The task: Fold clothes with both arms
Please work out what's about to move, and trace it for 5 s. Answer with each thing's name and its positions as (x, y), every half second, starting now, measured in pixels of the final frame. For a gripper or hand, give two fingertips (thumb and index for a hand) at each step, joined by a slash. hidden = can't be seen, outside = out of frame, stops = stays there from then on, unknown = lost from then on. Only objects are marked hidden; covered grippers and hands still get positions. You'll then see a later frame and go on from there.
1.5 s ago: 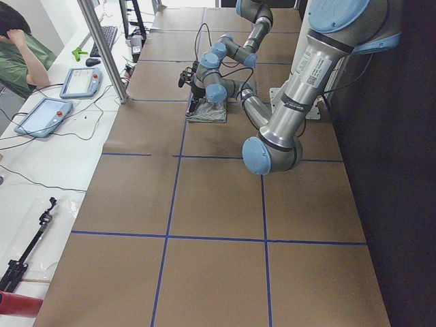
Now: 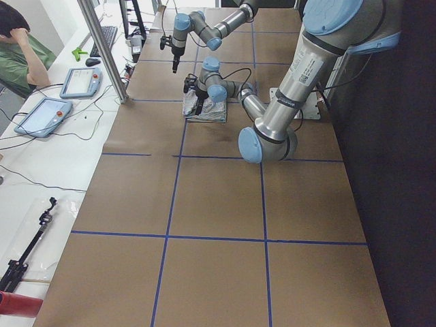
robot's left gripper: (197, 115)/(199, 103) (199, 117)/(201, 106) (195, 120)/(196, 109) (178, 124)/(180, 113) (164, 124)/(169, 113) stops
robot's right gripper: (175, 73)/(177, 64) (176, 73)/(178, 64) (176, 73)/(178, 64) (176, 74)/(178, 64) (182, 82)/(186, 74) (190, 89)/(193, 85) (193, 88)/(196, 86) (197, 87)/(199, 84) (197, 88)/(200, 84) (193, 89)/(197, 85) (192, 91)/(196, 88)

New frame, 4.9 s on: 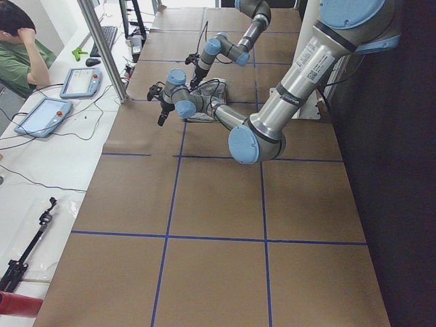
robot's left gripper: (161, 126)/(167, 114) (163, 125)/(169, 114) (166, 124)/(171, 112) (171, 121)/(177, 108) (182, 113)/(190, 102) (178, 134)/(189, 122) (183, 174)/(190, 158) (188, 218)/(194, 196) (200, 231)/(203, 207) (198, 225)/(202, 201) (195, 236)/(199, 212)
robot's right gripper: (192, 91)/(196, 88) (192, 88)/(193, 88) (190, 85)/(190, 85) (184, 82)/(189, 76) (190, 46)/(191, 37) (206, 14)/(205, 7) (222, 11)/(222, 4) (225, 10)/(227, 4) stops

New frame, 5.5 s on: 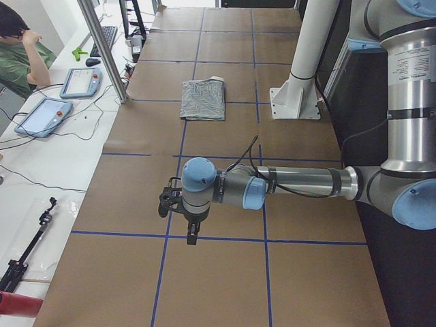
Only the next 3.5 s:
person's hand: (21, 35)/(23, 30) (12, 33)/(16, 24) (5, 31)/(11, 21) stops

